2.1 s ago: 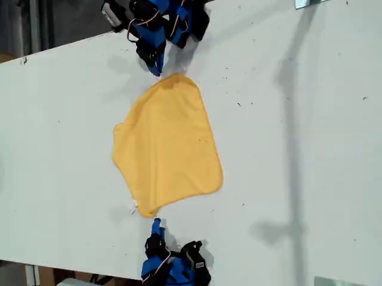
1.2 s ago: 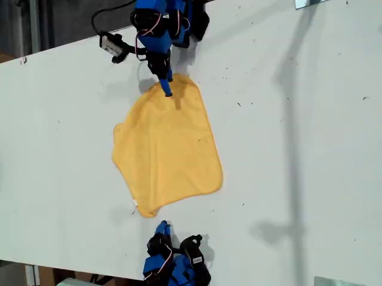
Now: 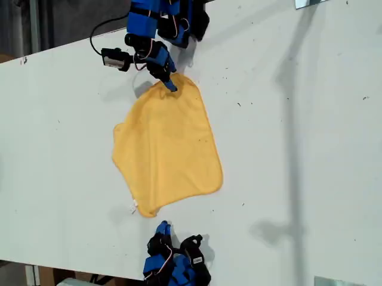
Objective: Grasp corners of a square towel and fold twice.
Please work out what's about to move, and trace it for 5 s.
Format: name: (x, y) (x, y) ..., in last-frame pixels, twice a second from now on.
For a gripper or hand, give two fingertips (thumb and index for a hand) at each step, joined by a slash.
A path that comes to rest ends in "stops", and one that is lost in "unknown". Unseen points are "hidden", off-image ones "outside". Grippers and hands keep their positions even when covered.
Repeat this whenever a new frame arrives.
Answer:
yellow towel: (167, 146) (167, 146) (168, 145) (168, 144) (168, 144) (169, 144) (169, 145) (169, 145) (172, 150) (171, 153) (170, 157)
left gripper: (175, 91)/(175, 71) (186, 89)/(186, 71) (188, 82)/(189, 71) (189, 76)/(190, 72) (190, 77)/(190, 73) (190, 78)/(191, 75) (190, 80)/(191, 76) (190, 80)/(191, 76) (199, 88)/(201, 85) (194, 95)/(196, 92) (187, 101)/(189, 98)
right gripper: (164, 220)/(169, 225) (164, 220)/(169, 225) (165, 220)/(169, 225) (171, 219)/(175, 224) (188, 216)/(191, 223) (206, 196)/(208, 206) (224, 176)/(226, 189) (227, 181)/(228, 188) (218, 193)/(219, 197) (207, 201)/(208, 205) (195, 208)/(197, 212)

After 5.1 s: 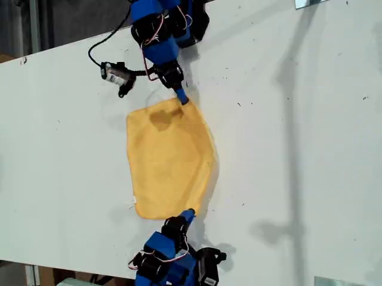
yellow towel: (169, 158) (151, 164) (132, 170) (130, 169) (133, 169) (137, 168) (141, 168) (142, 169) stops
left gripper: (186, 103)/(187, 100) (142, 109)/(144, 106) (98, 114)/(100, 112) (100, 119)/(102, 117) (110, 119)/(112, 117) (123, 118)/(125, 115) (135, 117)/(137, 114) (139, 119)/(140, 117) (143, 123)/(143, 115) (143, 129)/(142, 113) (143, 129)/(142, 112)
right gripper: (192, 210)/(194, 214) (149, 222)/(152, 225) (106, 233)/(109, 235) (105, 226)/(107, 228) (116, 223)/(119, 225) (131, 221)/(133, 224) (146, 219)/(148, 222) (153, 222)/(156, 225) (158, 217)/(162, 223) (163, 207)/(167, 215) (150, 223)/(156, 232)
hand on the left: outside outside (378, 52)/(373, 39) (342, 59)/(335, 48) outside outside outside outside outside outside outside

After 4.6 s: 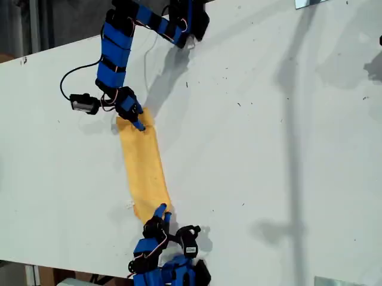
yellow towel: (144, 167) (145, 168) (145, 168) (140, 150) (136, 143) (132, 138) (130, 136) (134, 142) stops
left gripper: (143, 130)/(142, 113) (143, 129)/(141, 112) (138, 130)/(137, 109) (131, 109)/(128, 97) (123, 112)/(121, 104) (115, 122)/(115, 117) (110, 134)/(112, 131) (128, 156)/(131, 153) (129, 134)/(131, 130) (130, 111)/(132, 106) (138, 96)/(139, 91)
right gripper: (164, 204)/(168, 213) (147, 227)/(153, 236) (151, 226)/(157, 233) (151, 228)/(157, 234) (150, 228)/(157, 235) (149, 228)/(157, 234) (148, 227)/(156, 234) (148, 228)/(156, 235) (148, 228)/(156, 235) (148, 228)/(156, 235) (168, 228)/(172, 233)

